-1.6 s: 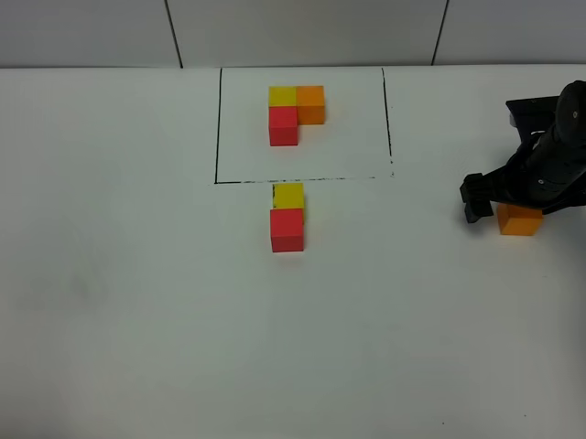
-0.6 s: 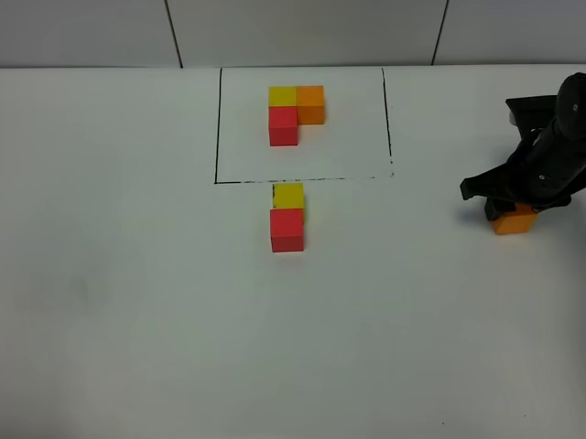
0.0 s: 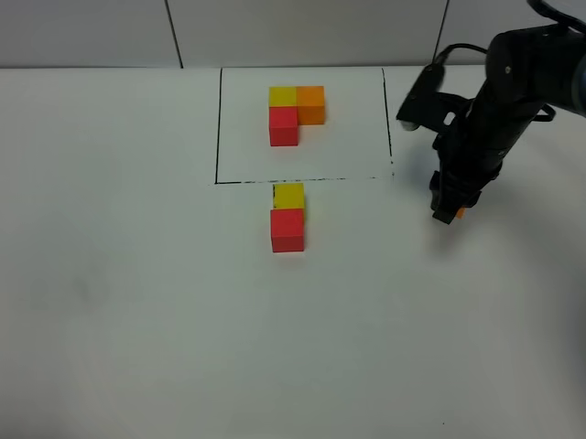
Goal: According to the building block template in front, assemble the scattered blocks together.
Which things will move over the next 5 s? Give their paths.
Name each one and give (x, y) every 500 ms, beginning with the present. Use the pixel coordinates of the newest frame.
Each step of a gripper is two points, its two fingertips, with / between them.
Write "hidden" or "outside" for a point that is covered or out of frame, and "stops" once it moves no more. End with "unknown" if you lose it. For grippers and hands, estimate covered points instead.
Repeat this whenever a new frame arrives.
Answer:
orange block: (451, 200) (412, 200) (373, 200) (341, 201) (336, 202) (331, 204) (329, 204) (327, 204) (324, 205) stops
black robot gripper: (443, 219)/(458, 195) (409, 220)/(417, 194) (374, 221)/(375, 193) (346, 222)/(341, 192) (341, 224)/(336, 194) (335, 227)/(332, 196) (334, 227)/(330, 196) (332, 227)/(329, 196) (329, 229)/(326, 197) stops

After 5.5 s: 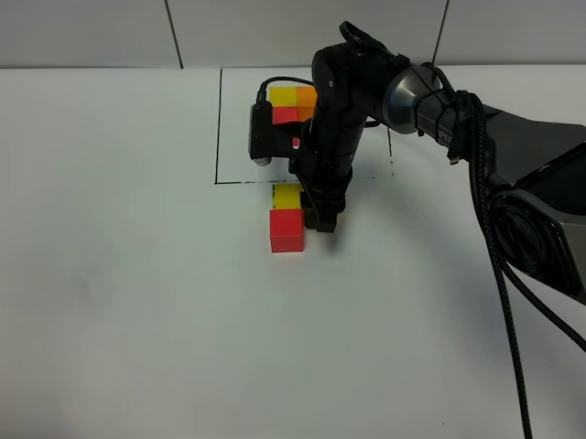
black robot gripper: (325, 230)/(322, 198) (322, 232)/(324, 197) (323, 231)/(330, 196) (337, 223)/(349, 196) (371, 197)/(397, 176) (465, 135)/(525, 117) (528, 152)/(584, 135) outside outside outside outside

